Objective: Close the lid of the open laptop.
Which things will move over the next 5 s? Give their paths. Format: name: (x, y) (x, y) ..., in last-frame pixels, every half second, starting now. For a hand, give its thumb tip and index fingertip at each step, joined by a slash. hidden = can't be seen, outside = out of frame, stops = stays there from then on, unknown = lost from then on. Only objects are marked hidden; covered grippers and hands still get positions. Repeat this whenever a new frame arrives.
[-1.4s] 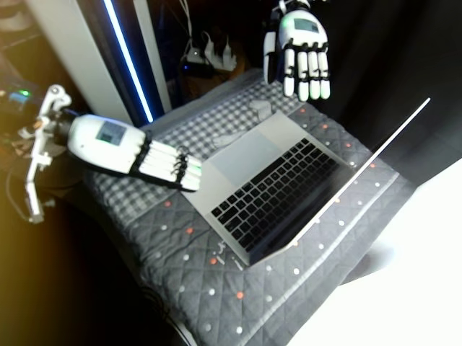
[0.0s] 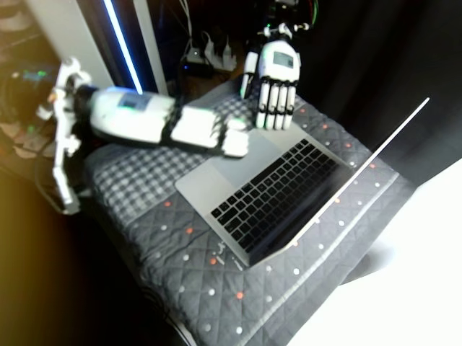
silver laptop: (276, 185) (277, 185) (277, 186) (277, 185) (277, 183) (278, 180) (279, 178) (279, 178) (279, 178) (271, 171) (263, 168)
left robot hand: (189, 121)/(245, 125) (232, 132)/(302, 139) (274, 143)/(359, 152) (295, 143)/(375, 158) (280, 128)/(334, 148) (258, 115)/(298, 132) (253, 117)/(291, 128) (268, 126)/(328, 142) (278, 148)/(352, 173) (258, 115)/(297, 138) (225, 106)/(260, 128)

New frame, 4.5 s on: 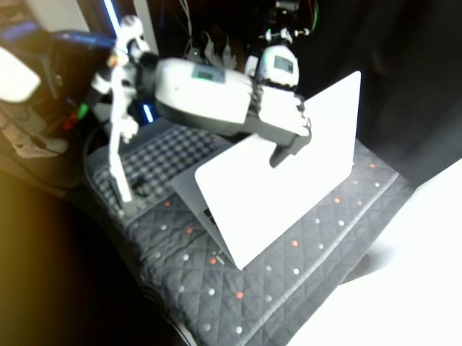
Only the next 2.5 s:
silver laptop: (271, 171) (263, 168) (256, 169) (256, 173) (258, 181) (258, 181)
left robot hand: (258, 115)/(297, 138) (225, 106)/(260, 128) (215, 105)/(245, 124) (203, 124)/(230, 138) (189, 144)/(212, 156) (182, 142)/(213, 149)
right robot hand: (243, 98)/(262, 125) (244, 96)/(262, 123) (248, 88)/(269, 106) (261, 71)/(270, 80) (273, 47)/(278, 48) (290, 44)/(303, 47)

